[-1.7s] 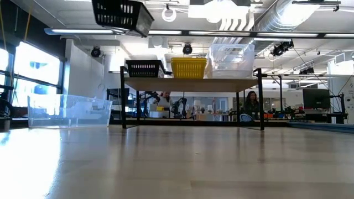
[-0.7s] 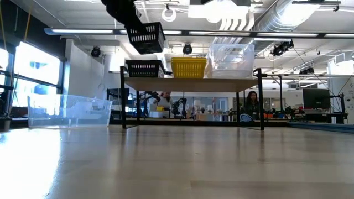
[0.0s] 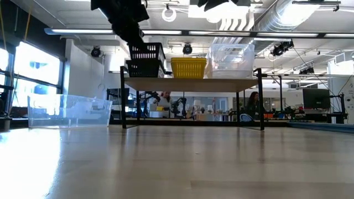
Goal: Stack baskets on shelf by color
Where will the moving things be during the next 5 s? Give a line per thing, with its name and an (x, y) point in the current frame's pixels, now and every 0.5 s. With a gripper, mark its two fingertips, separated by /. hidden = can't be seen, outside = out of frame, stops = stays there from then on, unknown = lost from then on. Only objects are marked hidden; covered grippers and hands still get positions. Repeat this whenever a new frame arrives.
black slotted basket: (147, 56) (147, 57) (147, 63) (147, 64) (147, 60) (147, 63) (147, 65) stops
left gripper: (144, 53)/(147, 50) (144, 53)/(147, 51) (146, 60)/(149, 58) (146, 62)/(148, 60) (148, 56)/(151, 55) (146, 53)/(151, 54) (127, 59)/(133, 60) (104, 67)/(110, 67) (85, 73)/(92, 73) (85, 75)/(93, 75) (72, 73)/(81, 73)

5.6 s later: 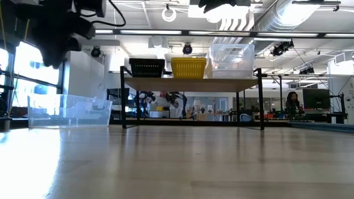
clear plastic bin: (69, 111) (69, 111) (67, 111) (62, 109) (57, 108) (59, 97) (62, 68) (59, 44) (58, 43) (60, 58) (69, 46)
left gripper: (47, 67)/(56, 69) (44, 83)/(51, 83) (43, 93)/(49, 92) (47, 94)/(51, 93) (50, 95)/(54, 94) (58, 80)/(61, 80) (58, 38)/(62, 37) (44, 9)/(48, 8) (26, 10)/(31, 9) (13, 49)/(16, 47) (38, 23)/(44, 22)
right gripper: (199, 8)/(204, 13) (199, 8)/(204, 13) (198, 8)/(203, 13) (198, 7)/(203, 13) (198, 7)/(203, 13) (198, 6)/(203, 12) (197, 4)/(202, 10) (196, 0)/(201, 8) outside (173, 0)/(175, 5) outside

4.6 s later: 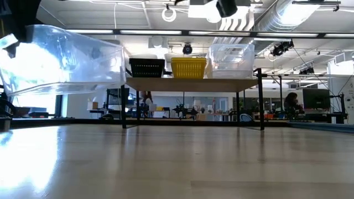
clear plastic bin: (61, 61) (71, 43) (73, 54) (78, 65) (90, 73) (102, 81) (109, 89) (115, 98) (116, 108) stops
left gripper: (11, 58)/(14, 56) (45, 14)/(51, 13) (51, 16)/(57, 15) (60, 20)/(67, 20) (82, 32)/(88, 31) (104, 44)/(109, 43) (114, 52)/(119, 51) (111, 43)/(117, 42) (92, 13)/(98, 11) outside outside

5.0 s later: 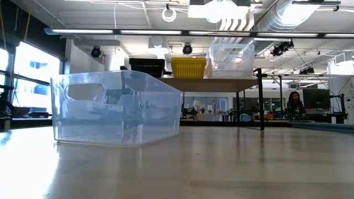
clear plastic bin: (116, 108) (116, 108) (116, 108) (116, 108) (116, 108) (121, 95) (132, 62) (144, 29) (185, 0) (214, 0) (225, 0)
right gripper: outside (145, 21)/(148, 25) (148, 42)/(155, 56) (151, 62)/(164, 73) (154, 83)/(172, 90) (159, 89)/(177, 93) (168, 73)/(179, 77) (178, 57)/(181, 60) (204, 0)/(207, 0) outside (241, 0)/(244, 0)

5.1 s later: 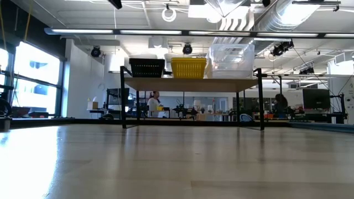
clear plastic bin: (227, 0) (227, 2) (228, 13) (226, 29) (227, 38) (227, 39) (228, 41) stops
left gripper: (118, 9)/(121, 8) (118, 15)/(121, 14) (117, 18)/(120, 17) stops
right gripper: (241, 0)/(244, 0) (242, 2)/(245, 3) (241, 21)/(243, 22) (238, 36)/(241, 36) (238, 43)/(241, 43) stops

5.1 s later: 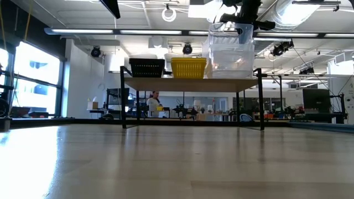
clear plastic bin: (228, 43) (228, 43) (229, 51) (230, 56) stops
right gripper: (240, 44)/(243, 44) (240, 44)/(243, 44) (239, 44)/(244, 44) (241, 42)/(247, 43) (242, 38)/(248, 38) (240, 37)/(246, 38) (243, 37)/(248, 38) (250, 36)/(254, 36) (251, 39)/(254, 39) (247, 44)/(252, 44) (246, 45)/(251, 45)

